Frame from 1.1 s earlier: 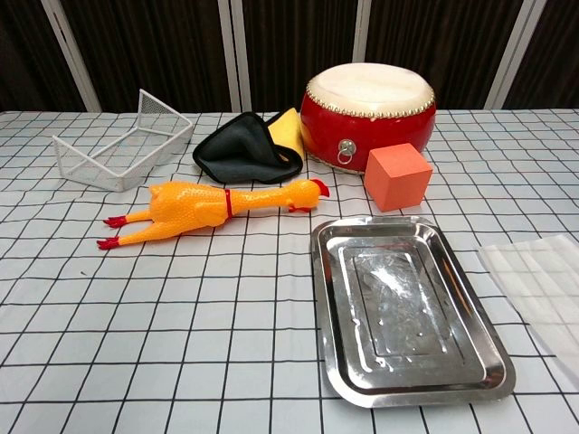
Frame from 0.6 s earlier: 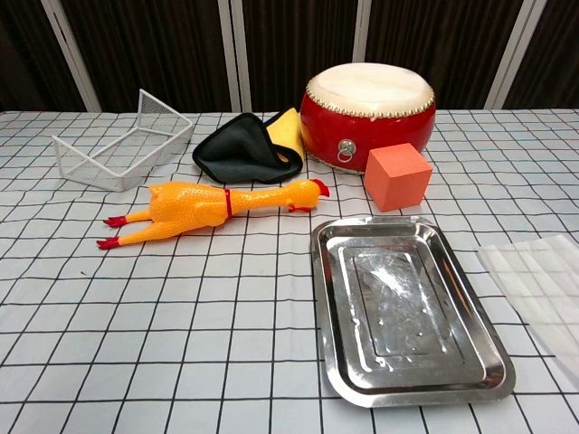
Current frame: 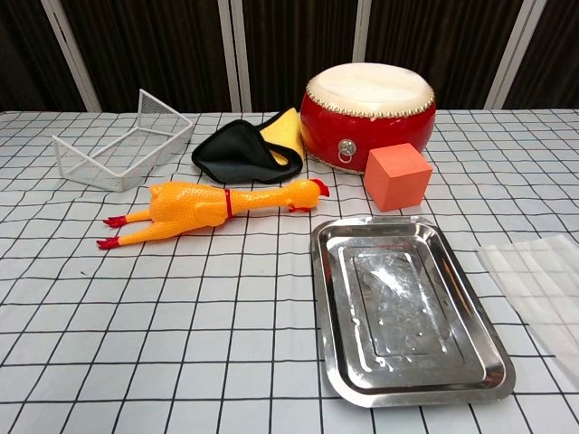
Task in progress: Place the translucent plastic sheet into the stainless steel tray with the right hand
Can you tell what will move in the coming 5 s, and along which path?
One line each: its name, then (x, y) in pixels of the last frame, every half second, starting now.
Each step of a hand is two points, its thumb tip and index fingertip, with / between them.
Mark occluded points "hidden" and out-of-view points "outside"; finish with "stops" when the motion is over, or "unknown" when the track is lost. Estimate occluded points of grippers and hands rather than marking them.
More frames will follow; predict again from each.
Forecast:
translucent plastic sheet: (549, 297) (549, 297) (549, 297) (539, 290) (536, 271) (491, 226) (459, 280) (440, 334) (423, 306) (410, 292) (404, 288)
right robot hand: outside outside outside outside outside (544, 226)/(546, 216) (545, 318)/(545, 311) (558, 360)/(555, 353) (526, 335)/(525, 328) (498, 327)/(496, 321) (484, 321)/(481, 316)

